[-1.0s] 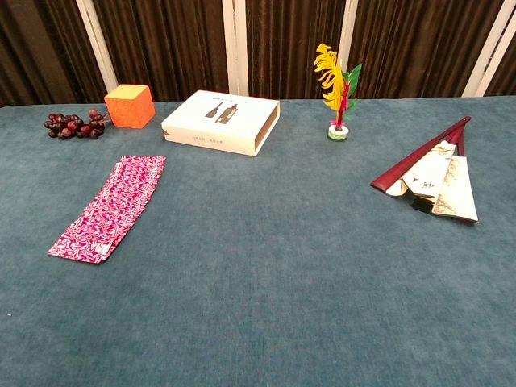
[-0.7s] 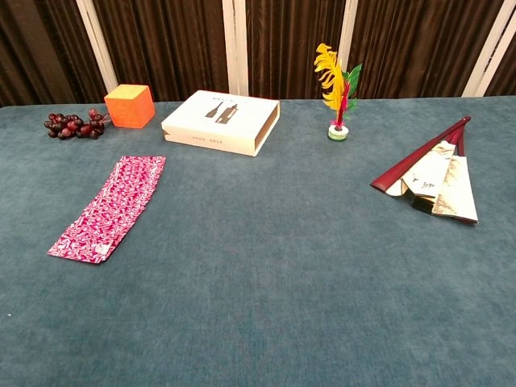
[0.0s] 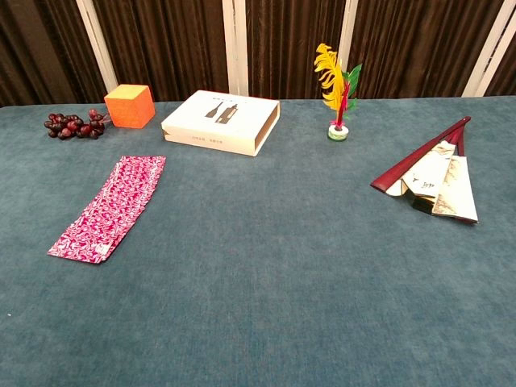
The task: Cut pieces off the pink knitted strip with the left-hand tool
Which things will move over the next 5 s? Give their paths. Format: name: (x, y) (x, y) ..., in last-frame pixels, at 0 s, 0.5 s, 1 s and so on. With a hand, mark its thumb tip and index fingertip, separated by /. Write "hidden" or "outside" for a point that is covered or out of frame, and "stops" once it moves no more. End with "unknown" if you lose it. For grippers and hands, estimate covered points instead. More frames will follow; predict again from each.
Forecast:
pink patterned playing card: (83, 244) (83, 244) (83, 244) (83, 244) (83, 244) (83, 244) (83, 244) (83, 244) (81, 245) (77, 252) (64, 264)
left robot hand: outside outside (0, 230)/(59, 197) (17, 266)/(76, 235) (22, 274)/(80, 244) (13, 279)/(73, 249) (16, 271)/(76, 238) (25, 271)/(84, 238) (18, 276)/(77, 244) (13, 285)/(75, 252) (0, 298)/(60, 264)

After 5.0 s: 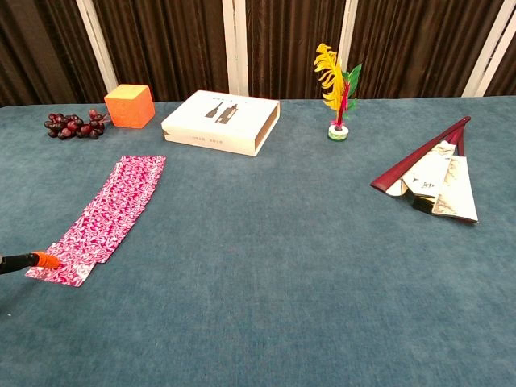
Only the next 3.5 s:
pink patterned playing card: (64, 264) (50, 283) stops
pink patterned playing card: (88, 241) (88, 241) (88, 241) (88, 241) (88, 241) (82, 239) (55, 238) (11, 243)
left robot hand: (0, 298)/(60, 264) (0, 315)/(43, 281) (0, 319)/(32, 285) (5, 266)/(64, 231) (25, 265)/(83, 234) (26, 272)/(83, 237) (4, 272)/(56, 236) outside

